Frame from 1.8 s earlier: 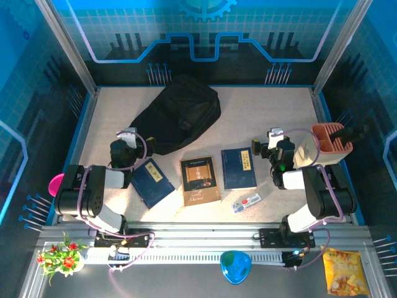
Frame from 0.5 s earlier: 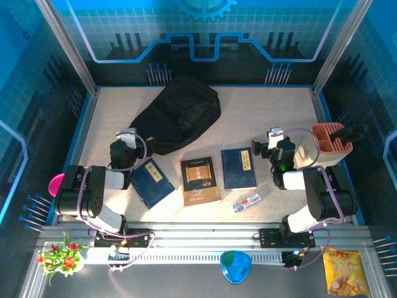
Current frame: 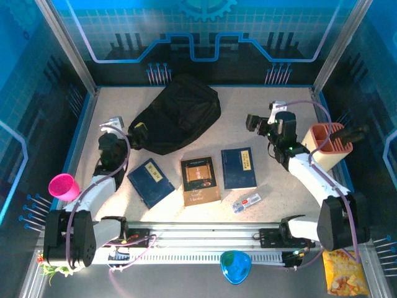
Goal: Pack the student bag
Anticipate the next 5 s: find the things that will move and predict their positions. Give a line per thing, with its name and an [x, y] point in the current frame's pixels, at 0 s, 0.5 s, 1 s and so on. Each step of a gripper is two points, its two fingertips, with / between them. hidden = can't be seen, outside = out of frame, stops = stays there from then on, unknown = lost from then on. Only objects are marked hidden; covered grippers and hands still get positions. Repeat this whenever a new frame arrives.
black backpack: [177, 116] [177, 116] [178, 115] [189, 114] [190, 114] [191, 114] [192, 115] [194, 115] stops
left gripper: [143, 125]/[145, 127] [151, 119]/[153, 123] [169, 130]/[170, 133] [202, 138]/[202, 142] [204, 132]/[203, 137] [207, 126]/[204, 132] [209, 120]/[206, 128] [211, 120]/[208, 127] stops
right gripper: [247, 120]/[247, 123] [205, 126]/[204, 129] [194, 131]/[194, 135] [217, 118]/[217, 122] [215, 125]/[215, 129] [213, 132]/[212, 136] [212, 137]/[210, 142] [212, 137]/[210, 142] [212, 137]/[210, 142] [213, 138]/[212, 143] [217, 132]/[216, 137]

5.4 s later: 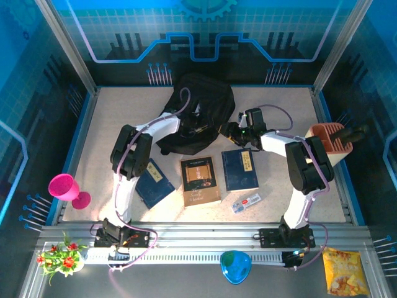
left gripper: [212, 119]/[208, 127] [214, 120]/[211, 127] [214, 121]/[213, 125] [213, 121]/[212, 125] [212, 123]/[210, 128] [206, 130]/[204, 136] [200, 136]/[199, 141] [200, 139]/[199, 143] [203, 142]/[202, 147] [206, 145]/[203, 152] [207, 145]/[202, 152]

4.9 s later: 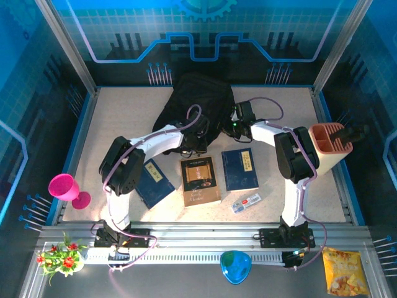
black backpack: [195, 114] [195, 114] [195, 114] [195, 114] [195, 114] [195, 114] [195, 115] [198, 115] [203, 114] [207, 112] [210, 112]
left gripper: [207, 145]/[202, 152] [207, 145]/[202, 153] [207, 146]/[202, 154] [209, 145]/[204, 154] [211, 144]/[207, 152] [210, 143]/[207, 150] [209, 142]/[208, 147] [205, 144]/[204, 149] [207, 142]/[205, 146] [216, 136]/[214, 141] [221, 138]/[218, 143]
right gripper: [218, 125]/[218, 129] [218, 125]/[218, 129] [218, 125]/[218, 129] [218, 125]/[218, 129] [218, 125]/[218, 129] [218, 125]/[217, 130] [216, 128]/[215, 132] [217, 129]/[216, 133] [223, 127]/[226, 134] [229, 125]/[238, 137] [228, 127]/[237, 142]

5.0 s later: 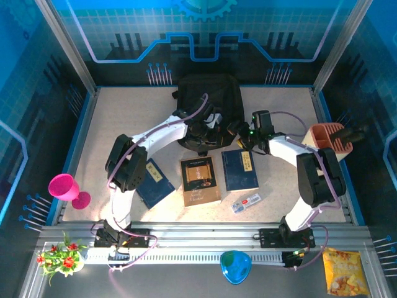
black backpack: [210, 112] [210, 112] [207, 112] [199, 112] [199, 112] [198, 112] [197, 112] [196, 111] [196, 111] [195, 110] [189, 110]
left gripper: [221, 138]/[218, 143] [215, 141]/[213, 145] [199, 146]/[198, 149] [211, 147]/[209, 150] [212, 144]/[211, 148] [208, 144]/[206, 148] [201, 145]/[200, 148] [195, 145]/[194, 149] [187, 141]/[186, 145] [175, 131]/[173, 135] [172, 127]/[171, 133]
right gripper: [228, 127]/[237, 142] [228, 131]/[232, 137] [229, 127]/[229, 131] [223, 120]/[225, 125] [219, 128]/[228, 140] [219, 131]/[227, 142] [220, 133]/[224, 140] [221, 134]/[221, 139] [221, 133]/[221, 137] [219, 131]/[219, 135] [209, 129]/[209, 134]

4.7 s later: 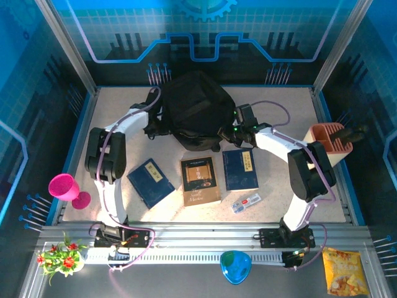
black backpack: [195, 110] [185, 110] [182, 111] stops
brown and black book: [200, 181] [200, 181] [200, 181] [200, 181] [200, 181] [200, 181] [203, 181] [206, 180] [204, 178] [201, 166] [191, 115]
left gripper: [171, 129]/[169, 133] [173, 126]/[171, 132] [192, 139]/[189, 144] [195, 158]/[192, 165] [191, 169]/[184, 178] [191, 172]/[183, 183] [192, 173]/[185, 184] [194, 173]/[188, 182] [195, 174]/[190, 179] [192, 162]/[190, 166] [183, 116]/[182, 119]
right gripper: [219, 130]/[218, 134] [203, 129]/[203, 133] [214, 139]/[215, 144] [210, 159]/[211, 164] [207, 169]/[208, 173] [207, 170]/[208, 174] [210, 169]/[210, 173] [213, 167]/[213, 171] [212, 166]/[213, 171] [219, 152]/[221, 158] [223, 130]/[235, 143]

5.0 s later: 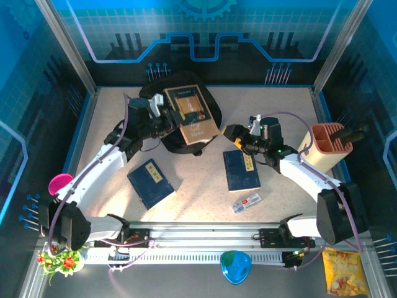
black backpack: [182, 111] [182, 111] [182, 111] [182, 111] [182, 111] [182, 117] [184, 122] [185, 124] [185, 124] [185, 123] [189, 126]
brown and black book: [191, 115] [193, 100] [192, 96] [194, 98] [214, 104] [234, 112] [249, 114] [261, 116] [261, 120] [262, 120] [234, 130]
left gripper: [183, 116]/[182, 119] [185, 103]/[184, 107] [186, 99]/[185, 103] [186, 101]/[184, 108] [192, 112]/[189, 120] [202, 133]/[199, 141] [215, 136]/[212, 143] [225, 135]/[218, 143] [221, 138]/[218, 143] [218, 129]/[216, 133] [211, 108]/[210, 112]
right gripper: [223, 130]/[235, 143] [213, 117]/[218, 134] [208, 108]/[208, 124] [208, 106]/[207, 116] [226, 111]/[226, 115] [244, 118]/[244, 122] [257, 121]/[257, 124] [268, 124]/[268, 127] [268, 127]/[268, 130] [270, 127]/[270, 130] [248, 133]/[248, 136]

